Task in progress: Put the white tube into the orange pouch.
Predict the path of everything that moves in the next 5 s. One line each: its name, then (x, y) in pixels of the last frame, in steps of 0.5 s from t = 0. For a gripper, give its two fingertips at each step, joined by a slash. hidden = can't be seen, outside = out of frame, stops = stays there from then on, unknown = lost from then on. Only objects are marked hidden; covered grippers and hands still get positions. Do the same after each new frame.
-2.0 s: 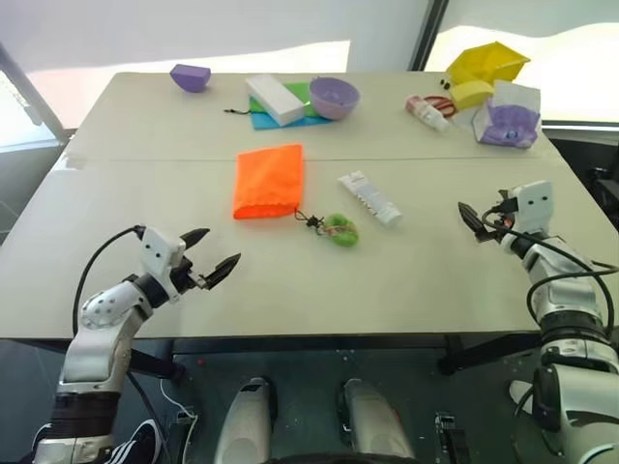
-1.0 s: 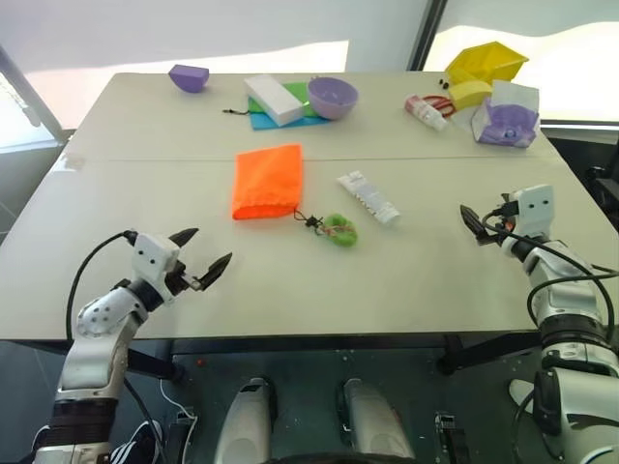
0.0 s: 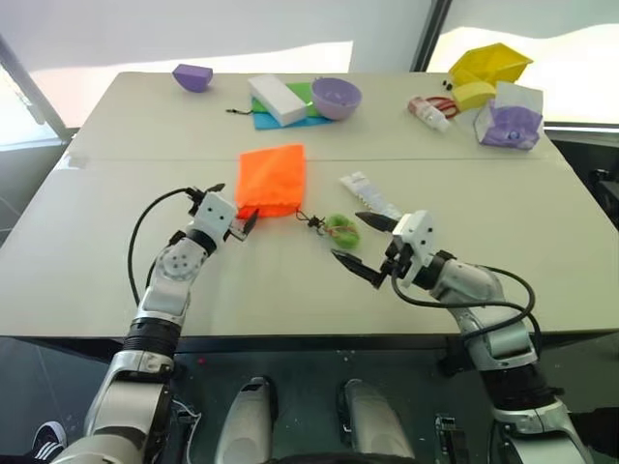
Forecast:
white tube: (370, 198) (370, 198) (370, 198) (370, 198) (370, 198) (370, 198) (345, 200) (306, 236) (307, 218) (287, 204) (269, 200)
left gripper: (225, 184)/(259, 208) (237, 184)/(251, 201) (249, 209)/(253, 212) (253, 210)/(257, 212) (254, 210)/(258, 213) (257, 211)/(261, 214) (258, 209)/(261, 212) (259, 205)/(263, 208) (263, 196)/(267, 199) (264, 196)/(268, 199) (258, 200)/(262, 203)
right gripper: (331, 250)/(355, 213) (335, 246)/(360, 211) (344, 241)/(371, 204) (366, 215)/(398, 191) (372, 226)/(398, 205) (373, 221)/(395, 203) (356, 223)/(374, 210) (320, 257)/(335, 242) (318, 242)/(334, 227) (299, 230)/(313, 215) (280, 223)/(293, 209)

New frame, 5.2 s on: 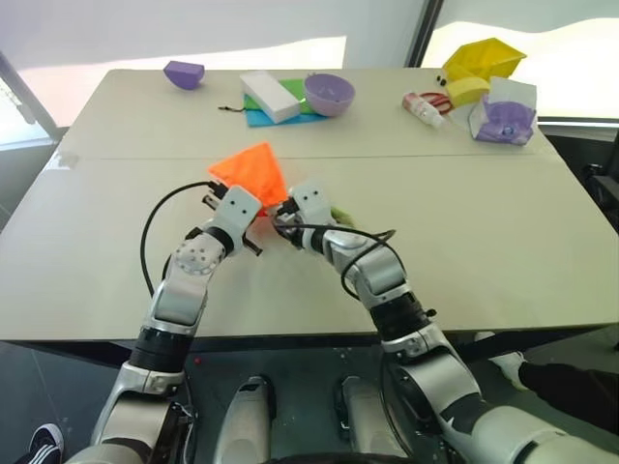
orange drawstring pouch: (251, 179) (233, 188) (229, 193) (226, 198) (226, 202) (225, 204) (225, 205) (226, 206) (229, 207) stops
white tube: (261, 198) (244, 203) (235, 210) (234, 217) (236, 222) (233, 221) (230, 216) (228, 215) hidden hidden hidden
green fuzzy charm: (339, 221) (334, 220) (332, 219) (331, 219) (331, 219) (330, 219) (329, 219) (330, 218) (331, 215) (333, 211) (333, 210)
left gripper: (255, 201)/(259, 204) (252, 214)/(257, 218) (254, 216)/(258, 219) (256, 219)/(260, 223) (257, 223)/(261, 226) (251, 225)/(255, 229) (246, 229)/(250, 232) (245, 227)/(250, 233) (245, 216)/(254, 231) (246, 205)/(258, 229) (270, 200)/(279, 226)
right gripper: (272, 220)/(285, 207) (259, 224)/(270, 210) (246, 230)/(256, 217) (241, 243)/(256, 223) (239, 256)/(259, 229) (264, 244)/(290, 215) (298, 236)/(325, 210) (312, 228)/(338, 205) (319, 223)/(338, 206) (326, 218)/(338, 207) (329, 217)/(338, 208)

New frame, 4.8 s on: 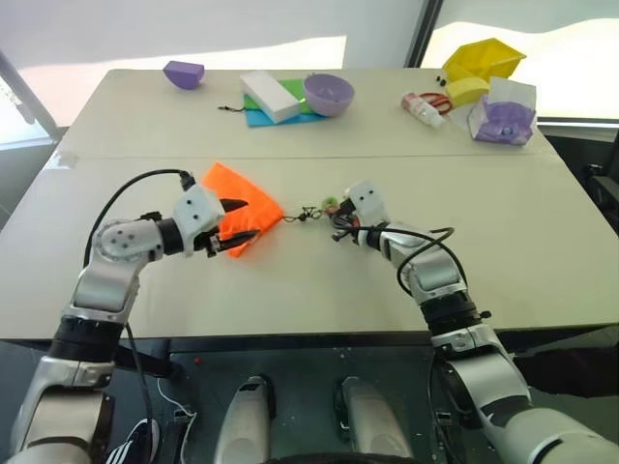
green fuzzy charm: (335, 210) (331, 209) (327, 208) (327, 208) (326, 208) (326, 208) (326, 208) (325, 208) (325, 208) (325, 210) (344, 202)
left gripper: (249, 203)/(260, 230) (287, 204)/(293, 228) (297, 213)/(300, 234) (299, 217)/(301, 233) (301, 218)/(302, 230) (302, 220)/(303, 226) (302, 222)/(303, 228) (300, 224)/(302, 234) (305, 220)/(306, 231) (309, 222)/(309, 230) (291, 227)/(291, 233)

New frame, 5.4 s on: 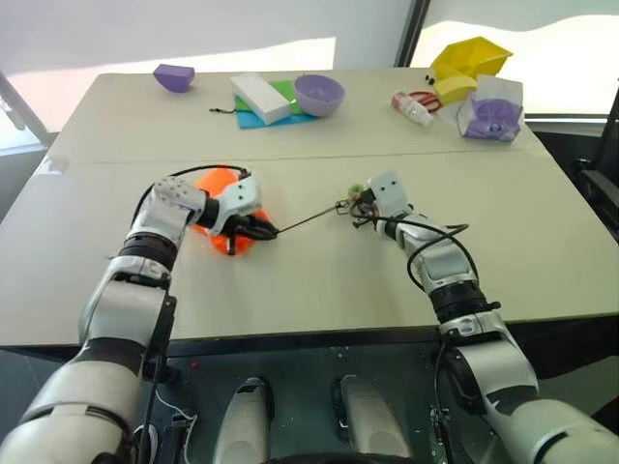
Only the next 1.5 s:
left gripper: (278, 230)/(277, 236) (260, 237)/(261, 249) (218, 203)/(232, 221) (176, 192)/(199, 209)
right gripper: (352, 203)/(362, 194) (359, 202)/(369, 191) (363, 219)/(382, 194) (363, 250)/(385, 215)

